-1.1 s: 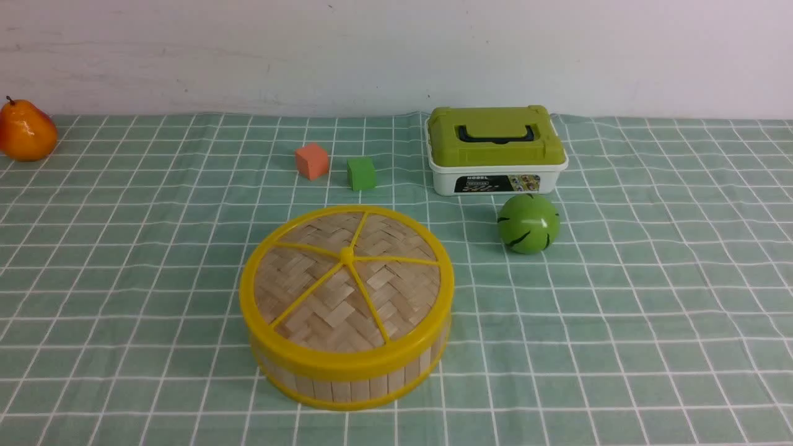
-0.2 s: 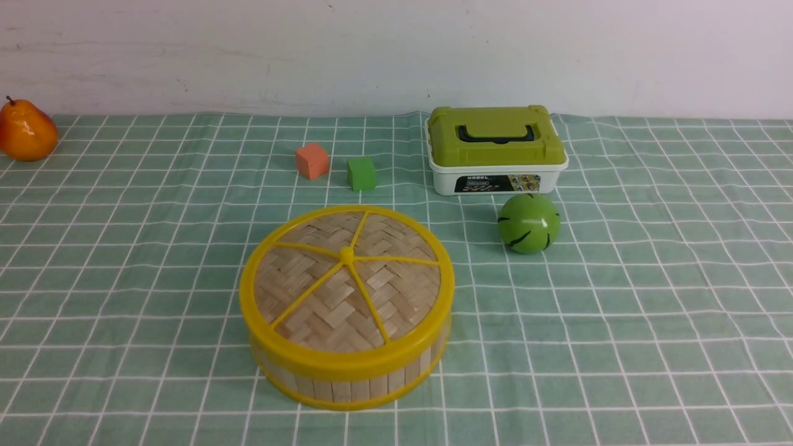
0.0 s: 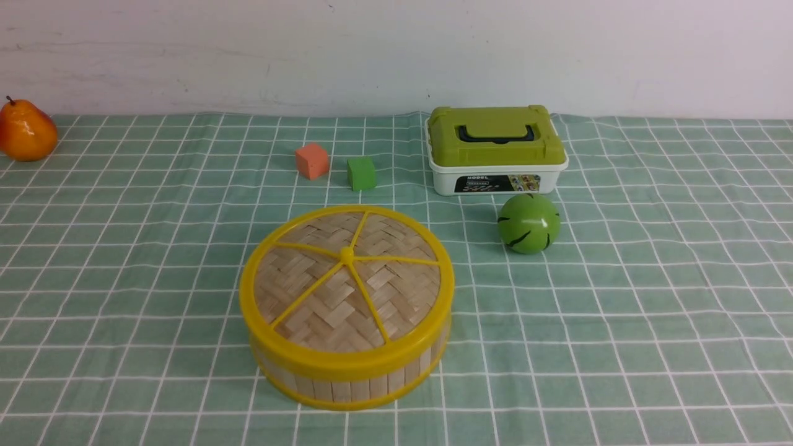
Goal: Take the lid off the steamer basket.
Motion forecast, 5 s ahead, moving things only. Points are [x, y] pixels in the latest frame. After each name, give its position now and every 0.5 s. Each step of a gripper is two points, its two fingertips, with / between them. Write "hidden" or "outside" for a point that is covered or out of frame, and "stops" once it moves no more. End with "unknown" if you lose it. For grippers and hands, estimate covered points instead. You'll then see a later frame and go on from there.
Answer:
yellow-rimmed woven steamer lid: [347, 289] [347, 289] [347, 289] [347, 289] [347, 289] [347, 289] [347, 289] [352, 284] [389, 246] [425, 208] [486, 200]
robot's right gripper: outside outside outside outside outside outside [618, 202]/[620, 201] [383, 214]/[397, 203] [328, 265]/[363, 240] [346, 247]/[353, 242] [490, 156]/[498, 149]

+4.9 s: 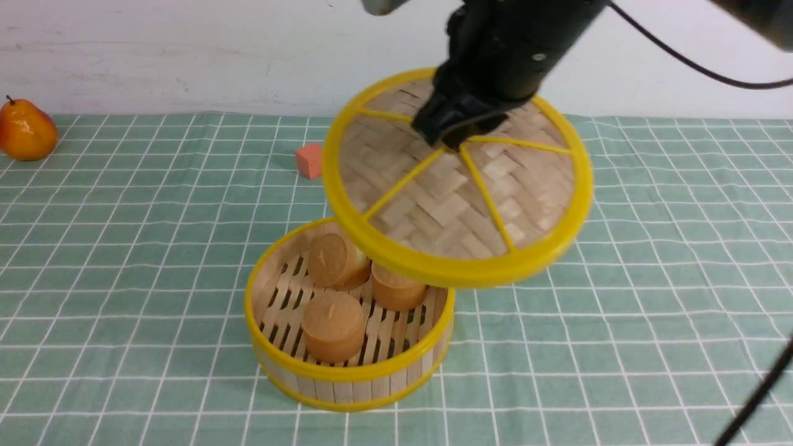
yellow-rimmed woven steamer lid: [457, 176] [619, 323] [581, 338] stops
robot's right gripper: [460, 140]/[468, 134] [607, 287]/[616, 284] [574, 301]/[593, 297] [673, 187]/[697, 180] outside outside outside outside outside outside outside

